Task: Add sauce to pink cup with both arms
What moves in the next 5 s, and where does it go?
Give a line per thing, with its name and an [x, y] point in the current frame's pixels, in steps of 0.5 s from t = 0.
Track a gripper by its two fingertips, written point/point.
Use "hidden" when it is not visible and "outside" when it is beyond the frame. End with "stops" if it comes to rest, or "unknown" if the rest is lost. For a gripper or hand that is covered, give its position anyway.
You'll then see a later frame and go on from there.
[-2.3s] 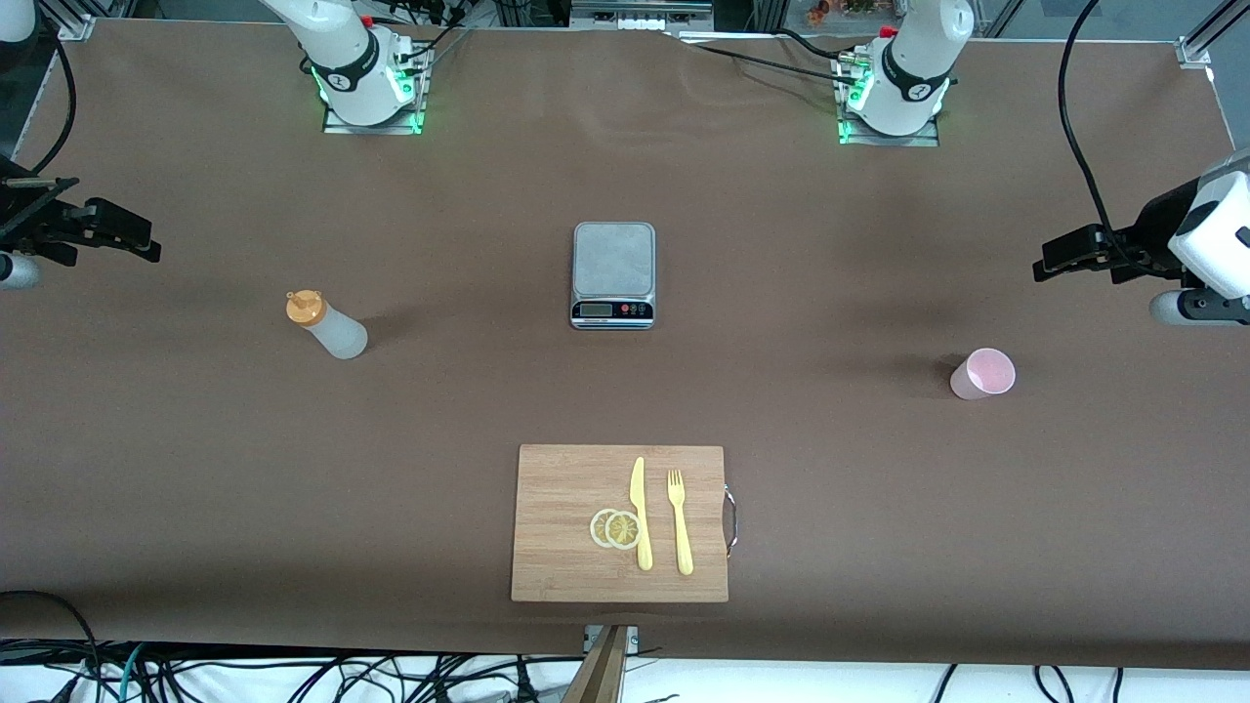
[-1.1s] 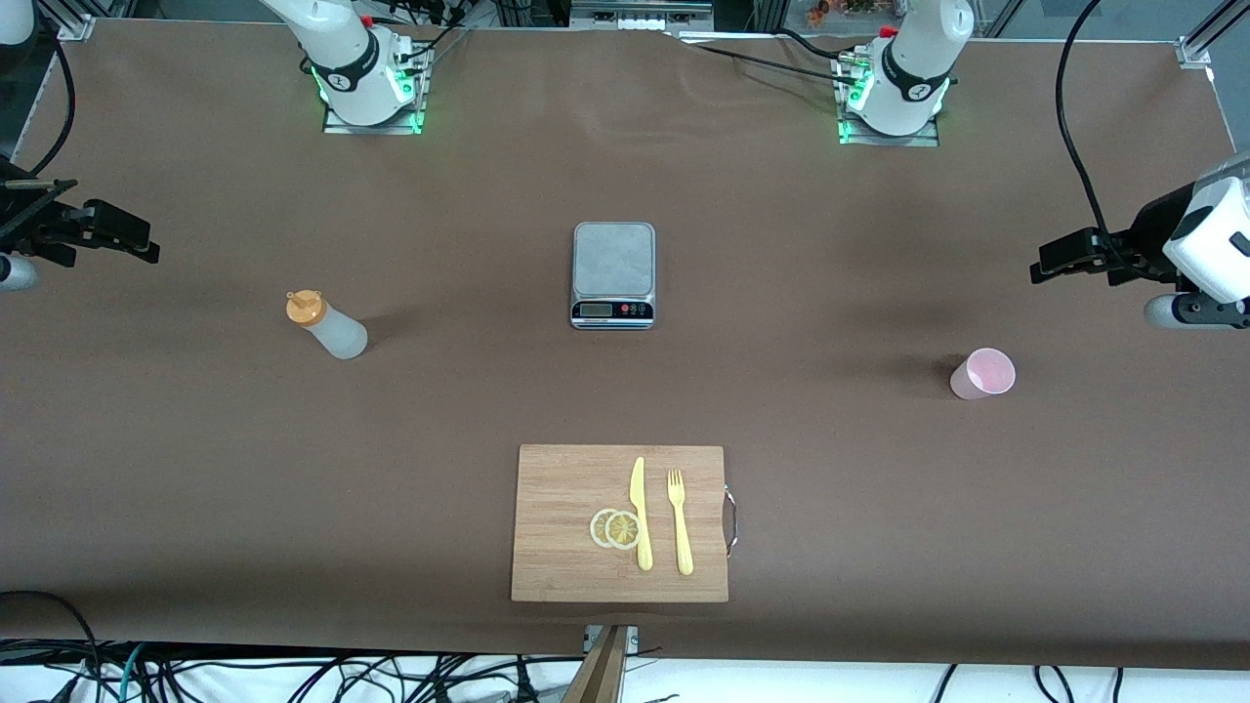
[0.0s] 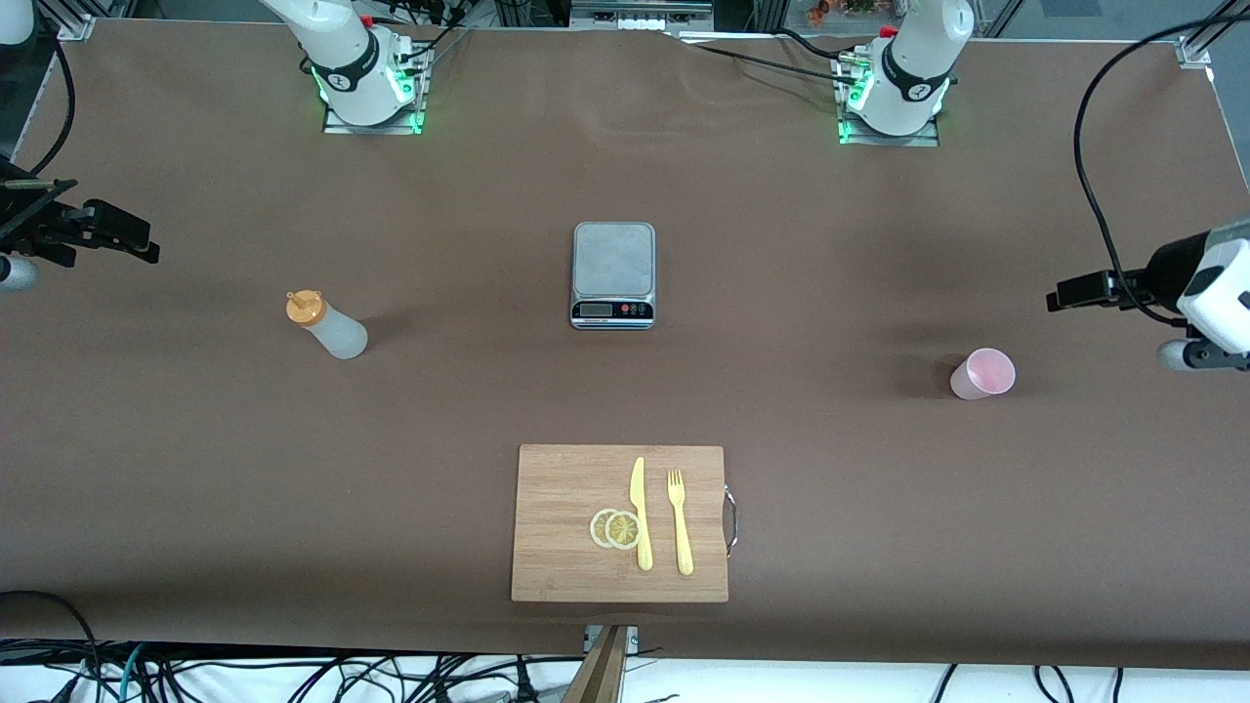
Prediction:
pink cup: [982, 373] [982, 373] [982, 373] [982, 373] [982, 373] [982, 373] [982, 373] [981, 374] [946, 371] [800, 329] [666, 287]
robot's left gripper: [1052, 303]/[1117, 302] [1037, 351]/[1098, 351] [1022, 375]/[1079, 373] [1012, 387]/[1068, 386] [1002, 381]/[1054, 383] [994, 375]/[1045, 379] [989, 371]/[1036, 375] [999, 374]/[1011, 375] [984, 383]/[985, 383] [831, 358]/[833, 358] [687, 281]/[689, 281]

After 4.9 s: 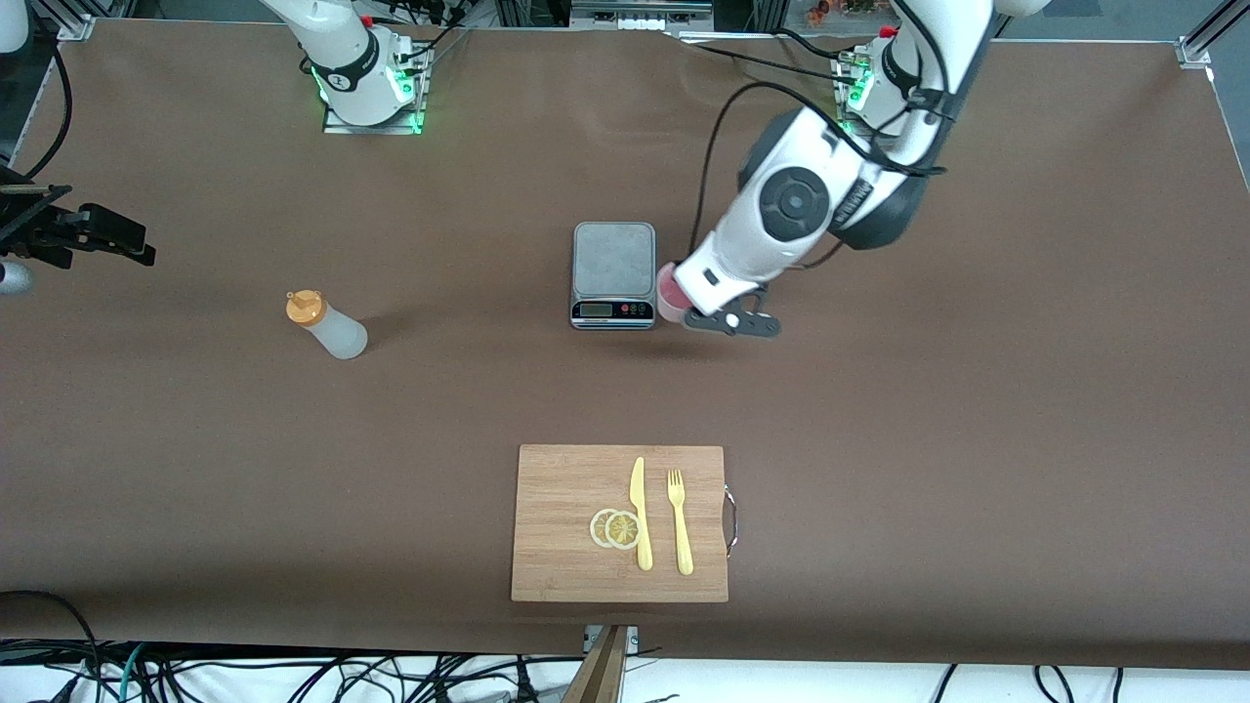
pink cup: [676, 293] [615, 256] stops
robot's left gripper: [701, 290]/[702, 290] [631, 254]/[633, 254] [629, 247]/[631, 247] [631, 249]/[633, 249] [617, 252]/[652, 254] [665, 255]/[728, 253] [829, 295]/[897, 286] [978, 295]/[1047, 287] [1017, 282]/[1085, 277] stops
robot's right gripper: [71, 260]/[147, 258] [72, 262]/[149, 259] [72, 262]/[149, 259] [73, 262]/[149, 259] [73, 262]/[149, 259] [78, 262]/[154, 260] [102, 266]/[174, 254] [130, 288]/[168, 246] [190, 313]/[204, 259] [245, 341]/[246, 285] [299, 353]/[295, 300]

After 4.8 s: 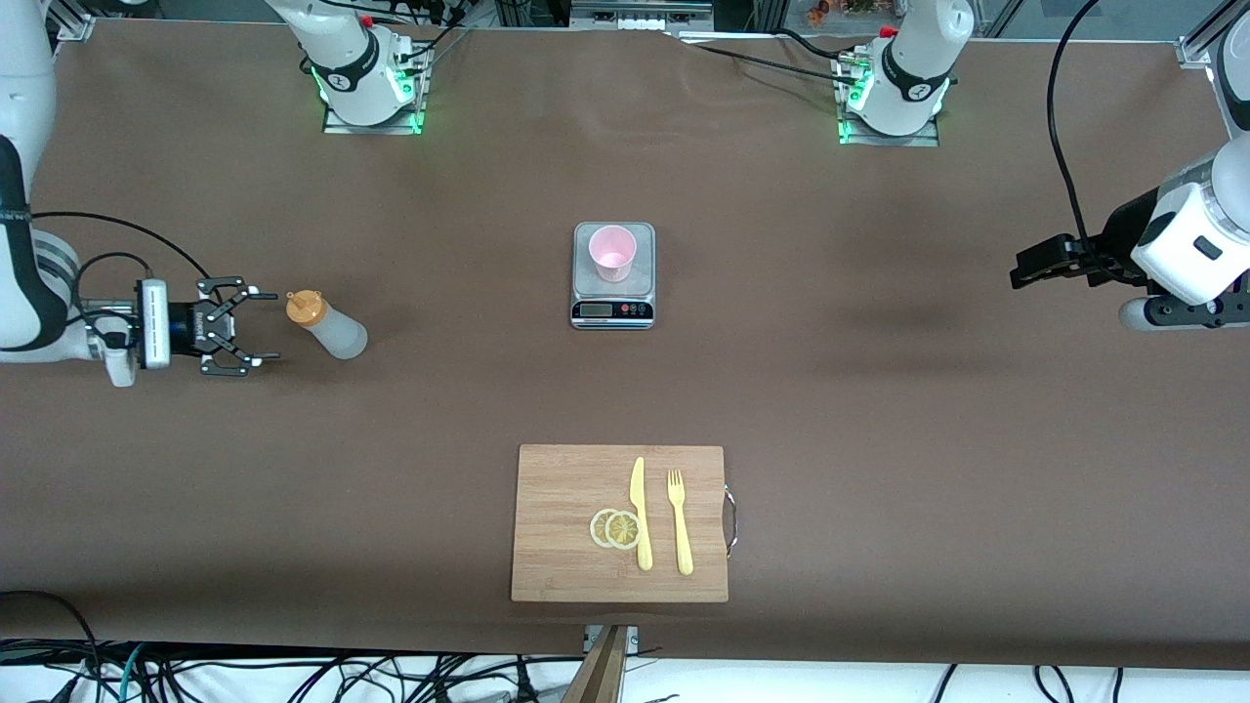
sauce bottle with orange cap: [328, 326] [328, 326] [330, 324] [361, 311] [392, 297] [436, 278] [489, 255] [512, 241] [525, 230] [528, 222] [529, 219]
robot's right gripper: [277, 352]/[275, 298] [318, 347]/[313, 296] [339, 333]/[334, 300] [341, 330]/[335, 302] [379, 327]/[374, 303] [447, 291]/[443, 266] [509, 262]/[507, 238] [521, 255]/[522, 234] [534, 251]/[536, 232] [537, 238]/[540, 221] [534, 240]/[537, 222]

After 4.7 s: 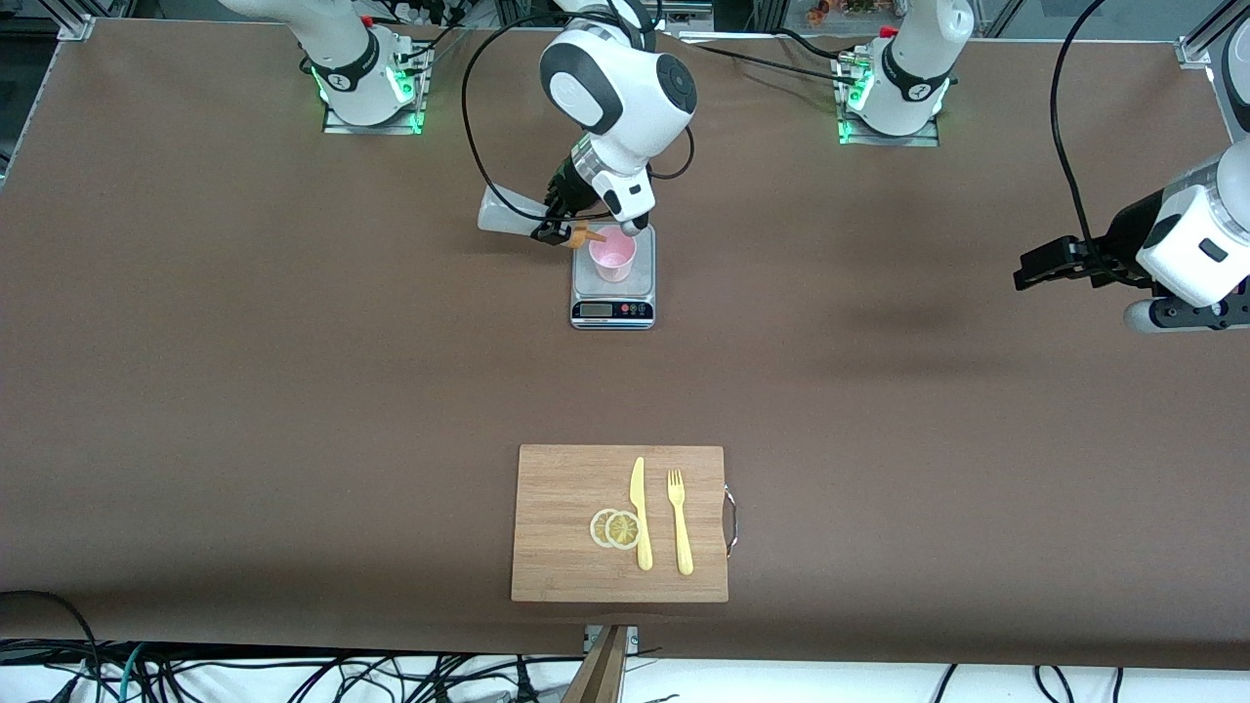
sauce bottle with orange cap: [529, 219] [528, 220] [528, 221] [526, 221] [512, 228] [481, 244] [432, 277] [404, 298] [384, 316] [390, 315] [394, 314]
robot's right gripper: [535, 239]/[538, 221] [534, 240]/[537, 222] [532, 242]/[536, 224] [532, 243]/[535, 225] [536, 235]/[541, 215] [496, 257]/[498, 234] [437, 295]/[437, 270] [398, 321]/[395, 297] [393, 323]/[388, 302] [398, 317]/[393, 298] [398, 329]/[387, 287]

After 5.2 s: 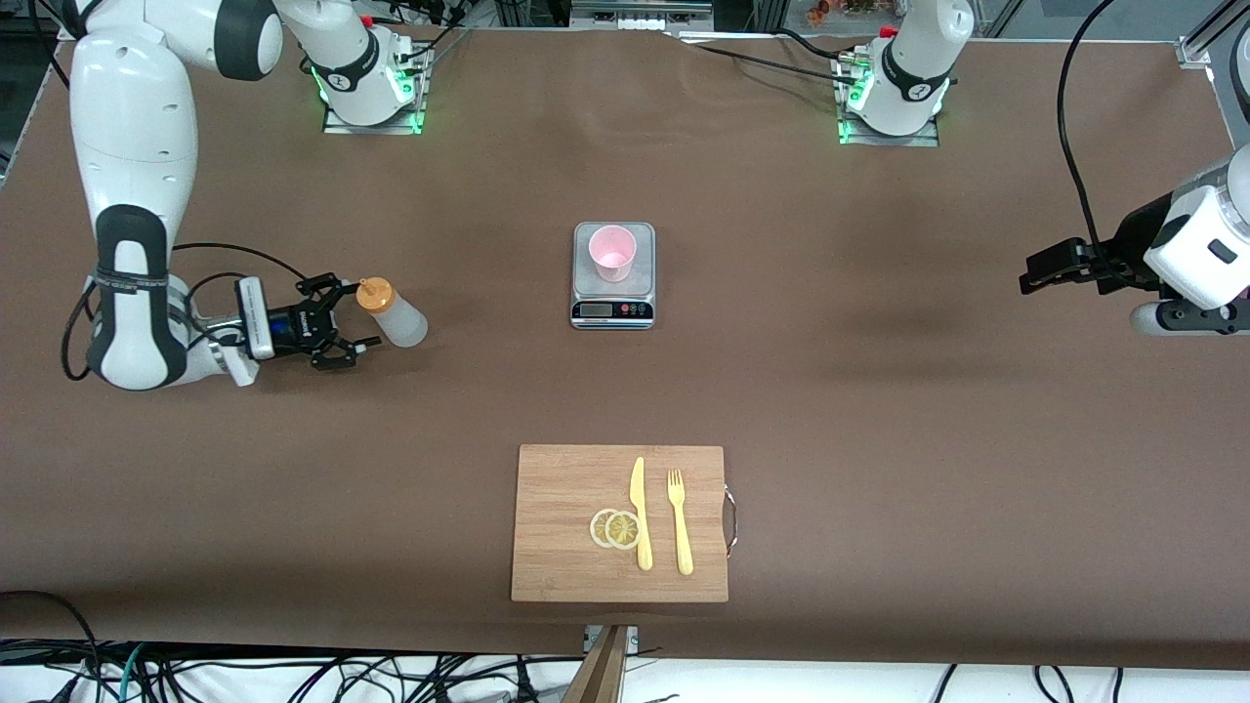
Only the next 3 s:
robot's right gripper: [380, 336]/[369, 287] [302, 327]/[285, 271] [228, 313]/[210, 253] [188, 297]/[199, 243] [133, 249]/[181, 211] [131, 254]/[202, 243] [121, 230]/[190, 235]

